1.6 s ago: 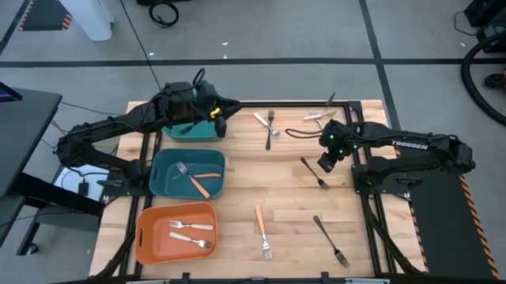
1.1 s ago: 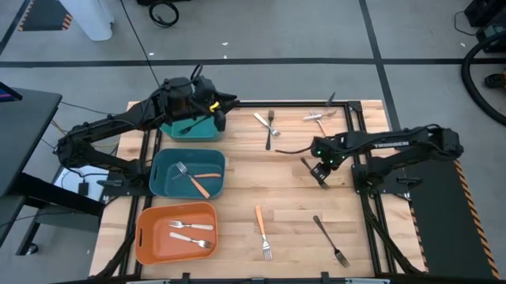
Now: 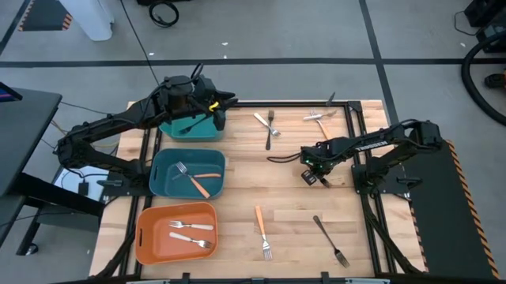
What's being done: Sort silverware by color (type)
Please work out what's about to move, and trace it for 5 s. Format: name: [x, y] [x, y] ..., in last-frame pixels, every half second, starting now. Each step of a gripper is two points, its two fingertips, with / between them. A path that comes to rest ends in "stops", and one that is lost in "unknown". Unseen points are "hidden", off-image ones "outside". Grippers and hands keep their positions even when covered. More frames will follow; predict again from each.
black fork: [315, 173] [304, 162] [293, 151] [282, 137] [270, 114] [266, 111] stops
robot's left gripper: [235, 95]/[237, 99] [234, 97]/[237, 102] [234, 97]/[237, 102] [235, 98]/[237, 102] [249, 100]/[252, 102] [262, 104]/[265, 106] [263, 106]/[266, 107] [259, 104]/[262, 105] [264, 104]/[266, 106] stops
robot's right gripper: [317, 174]/[319, 173] [310, 172]/[310, 172] [304, 166]/[304, 166] [278, 136]/[278, 136] [268, 112]/[268, 112] [264, 114]/[264, 114] stops

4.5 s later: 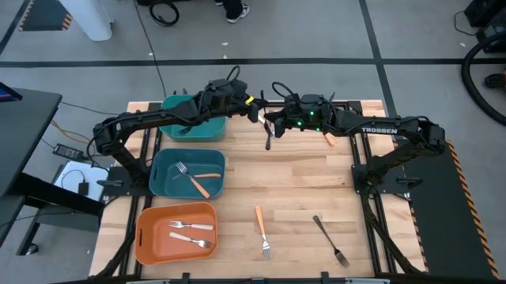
black fork: [265, 113] [264, 113] [247, 108] [205, 106] [194, 111] [194, 113] [194, 116] [194, 119] [194, 122] [194, 122] hidden
robot's left gripper: [266, 101]/[267, 102] [267, 102]/[267, 102] [252, 99]/[253, 99] [211, 99]/[212, 99] [203, 105]/[203, 105] [204, 109]/[205, 110] [204, 109]/[205, 110] [207, 113]/[208, 115] [204, 115]/[207, 118] [200, 113]/[203, 116] [208, 126]/[211, 129]
robot's right gripper: [265, 115]/[265, 115] [264, 116]/[265, 115] [264, 111]/[266, 108] [264, 110]/[267, 108] [265, 109]/[267, 107] [265, 111]/[268, 109] [266, 114]/[269, 111] [267, 115]/[270, 113] [269, 113]/[272, 110] [295, 111]/[299, 110] [313, 117]/[317, 117]

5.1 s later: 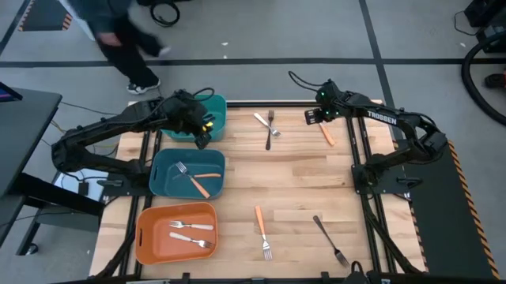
robot's left gripper: [210, 125]/[213, 129] [213, 123]/[216, 126] [218, 118]/[221, 121] [221, 114]/[224, 118] stops
robot's right gripper: [314, 118]/[319, 117] [309, 105]/[313, 103] [315, 104]/[319, 101] [318, 109]/[321, 106] [319, 114]/[321, 111] [314, 117]/[315, 113] [311, 118]/[312, 114] [310, 118]/[310, 114] [311, 121]/[311, 116] [314, 121]/[314, 117] [313, 125]/[314, 122]

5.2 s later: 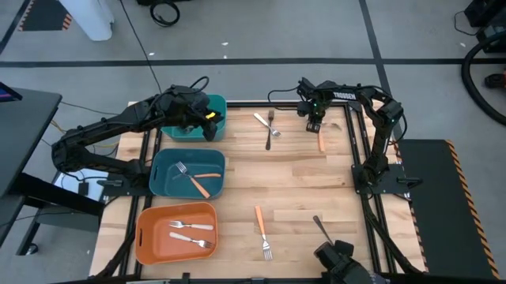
white-handled fork: hidden hidden [267, 101] [259, 117] [257, 120] [250, 127] [231, 147] [212, 170] [188, 201] [174, 220] [180, 221]
robot's left gripper: [221, 114]/[223, 118] [221, 114]/[223, 118] [234, 113]/[237, 117] [249, 120]/[250, 124] [256, 122]/[257, 125] [262, 120]/[262, 121] [252, 127]/[252, 129] [216, 174]/[215, 175] [172, 214]/[172, 216] [172, 222]/[172, 224] [176, 225]/[176, 228]
robot's right gripper: [315, 122]/[315, 121] [307, 106]/[308, 105] [264, 95]/[264, 94] [254, 112]/[254, 111] [254, 112]/[253, 111] [253, 111]/[253, 110] [253, 109]/[254, 103] [258, 96]/[259, 90] [257, 98]/[258, 94] [253, 120]/[255, 116] [253, 119]/[255, 115]

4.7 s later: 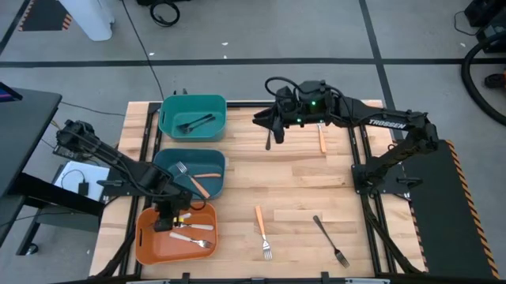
white-handled fork: [173, 221] [184, 221] [191, 241] [192, 243] stops
wooden-handled fork: [320, 133] [320, 133] [320, 133] [320, 133] [320, 133] [320, 133] [320, 133] [322, 133] [323, 133] [319, 132] [297, 126]
robot's left gripper: [171, 223]/[170, 226] [184, 223]/[184, 226] [189, 222]/[188, 228] [195, 214]/[195, 219] [199, 211]/[199, 215] [205, 205]/[206, 209] [222, 173]/[222, 178] [229, 148]/[230, 153] [227, 134]/[228, 139] [228, 132]/[230, 137] [233, 125]/[236, 126]
robot's right gripper: [253, 120]/[255, 116] [253, 119]/[255, 115] [256, 124]/[258, 120] [263, 148]/[266, 145] [291, 142]/[296, 141] [309, 130]/[314, 129] [320, 134]/[325, 134] [320, 133]/[325, 133] [321, 134]/[326, 133] [319, 136]/[320, 135] [292, 123]/[293, 122]

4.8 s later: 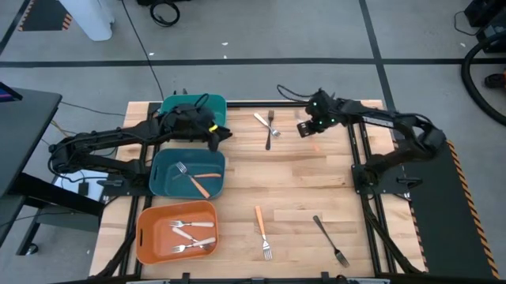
wooden-handled fork: [311, 131] [274, 119] [256, 125] [250, 134] [244, 136] [213, 146] [191, 158] [202, 174] [196, 178] stops
robot's left gripper: [230, 131]/[232, 134] [240, 119]/[242, 120] [248, 124]/[250, 125] [247, 119]/[248, 120] [248, 120]/[248, 120] [229, 137]/[229, 137] [196, 152]/[196, 152] [199, 157]/[199, 160] [212, 147]/[213, 150] [221, 127]/[221, 131] [221, 130]/[221, 133]
robot's right gripper: [304, 131]/[305, 131] [272, 118]/[273, 117] [252, 124]/[253, 123] [249, 134]/[250, 133] [248, 134]/[249, 132] [248, 133]/[250, 130] [249, 132]/[251, 129] [250, 129]/[252, 126] [264, 112]/[267, 111] [268, 124]/[271, 123] [277, 133]/[281, 132]

